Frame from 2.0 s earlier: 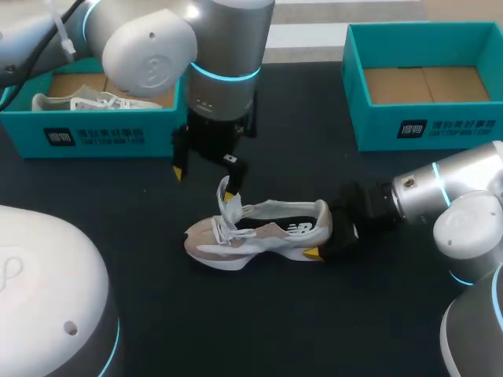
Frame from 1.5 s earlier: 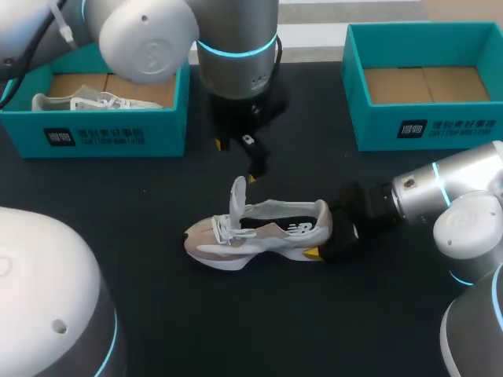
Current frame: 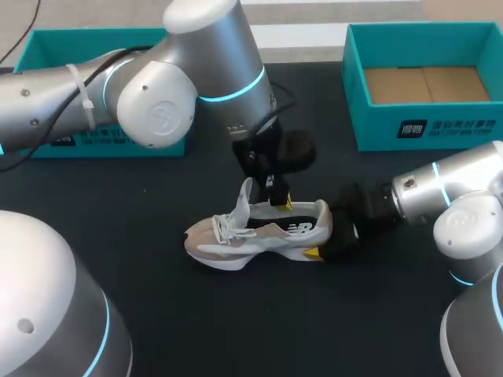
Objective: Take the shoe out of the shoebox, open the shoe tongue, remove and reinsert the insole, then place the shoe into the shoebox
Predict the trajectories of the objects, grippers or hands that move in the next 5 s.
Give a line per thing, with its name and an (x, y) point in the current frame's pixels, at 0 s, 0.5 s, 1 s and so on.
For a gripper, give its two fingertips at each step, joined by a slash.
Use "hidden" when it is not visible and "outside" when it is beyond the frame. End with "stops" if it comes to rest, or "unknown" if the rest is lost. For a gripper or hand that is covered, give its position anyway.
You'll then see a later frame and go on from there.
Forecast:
robot's left gripper: (286, 212)/(286, 212) (284, 213)/(284, 214) (284, 226)/(284, 227) (287, 230)/(287, 231) (286, 224)/(286, 225) (286, 224)/(286, 225) (283, 228)/(283, 229) (279, 228)/(279, 229) (284, 235)/(284, 236) (288, 242)/(288, 243) (290, 238)/(289, 249)

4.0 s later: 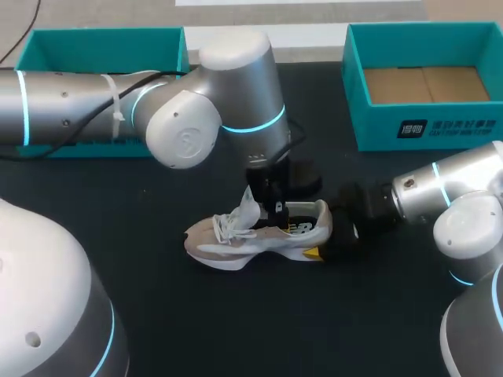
blue and black insole: (259, 233) (259, 233) (259, 233) (259, 233) (259, 233) (259, 233) (259, 230) (257, 226) (260, 221) (273, 216) (285, 212)
robot's left gripper: (284, 235)/(284, 236) (288, 242)/(288, 243) (290, 238)/(289, 249) (287, 236)/(286, 247) (285, 237)/(285, 239) (282, 235)/(282, 237) (279, 230)/(279, 231) (274, 224)/(274, 225) (273, 214)/(273, 215) (293, 203)/(293, 205) (307, 200)/(307, 201)

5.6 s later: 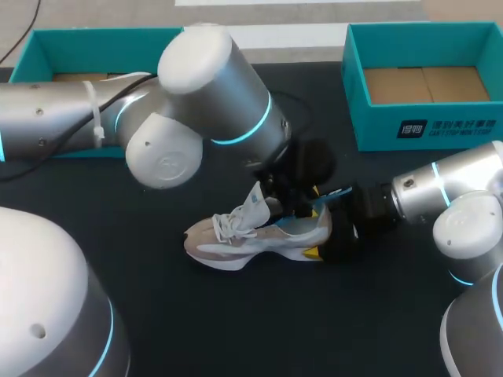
blue and black insole: (289, 212) (289, 212) (290, 212) (290, 212) (290, 209) (292, 206) (295, 194) (299, 182) (299, 161) (301, 145) (296, 142)
robot's left gripper: (313, 200)/(312, 218) (307, 193)/(309, 210) (315, 198)/(318, 212) (313, 197)/(318, 211) (317, 204)/(318, 207) (314, 202)/(315, 204) (320, 192)/(320, 194) (329, 173)/(329, 176) (333, 152)/(333, 154) (330, 129)/(330, 131) (317, 132)/(317, 134)

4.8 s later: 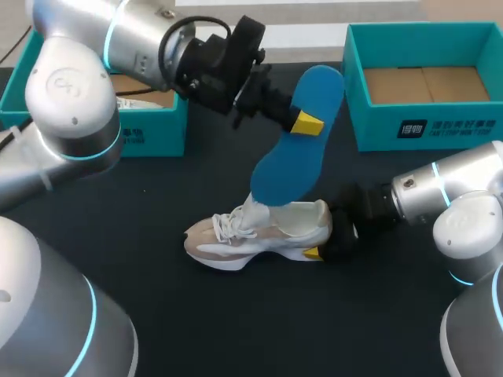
blue and black insole: (297, 142) (292, 141) (288, 139) (286, 138) (288, 131) (301, 141) (314, 148) stops
robot's left gripper: (321, 129)/(320, 131) (314, 120)/(313, 121) (307, 91)/(306, 91) (306, 88)/(306, 86) (306, 76)/(306, 74) (330, 93)/(330, 92) (338, 95)/(339, 93) stops
robot's right gripper: (304, 256)/(302, 225) (304, 256)/(302, 225) (304, 256)/(302, 225) (304, 256)/(302, 225) (304, 256)/(302, 225) (304, 256)/(302, 225) (304, 256)/(302, 225) (304, 257)/(302, 225) (307, 257)/(304, 223) (312, 255)/(309, 220) (323, 244)/(317, 209)

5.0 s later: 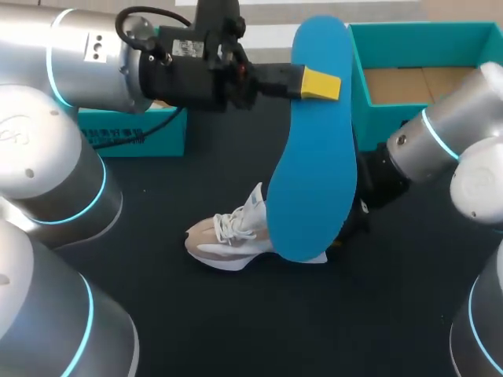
robot's right gripper: (323, 244)/(317, 209) (322, 240)/(317, 207) (323, 236)/(314, 201) (328, 228)/(317, 193) (325, 232)/(315, 197) (325, 232)/(315, 197) (323, 231)/(313, 196) (308, 213)/(300, 179) (298, 221)/(291, 191) (287, 225)/(286, 214) (291, 223)/(291, 222)

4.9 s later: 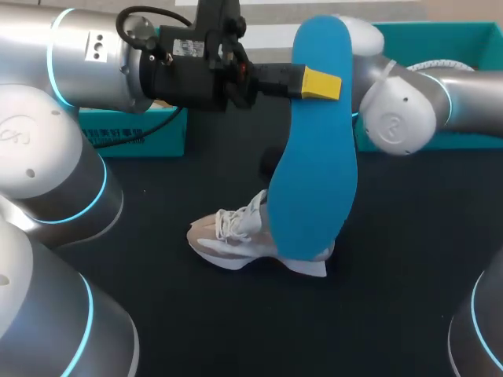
beige and white sneaker: (263, 237) (263, 230) (262, 224) (263, 218) (266, 214) (269, 212) (271, 215) stops
robot's right gripper: (290, 228)/(290, 226) (291, 222)/(292, 221) (293, 221)/(293, 220) (293, 224)/(294, 224) (296, 223)/(297, 223) (288, 224)/(290, 224) (287, 233)/(289, 233) (281, 235)/(290, 237) (264, 223)/(299, 233) (280, 209)/(312, 222) (277, 190)/(303, 207)

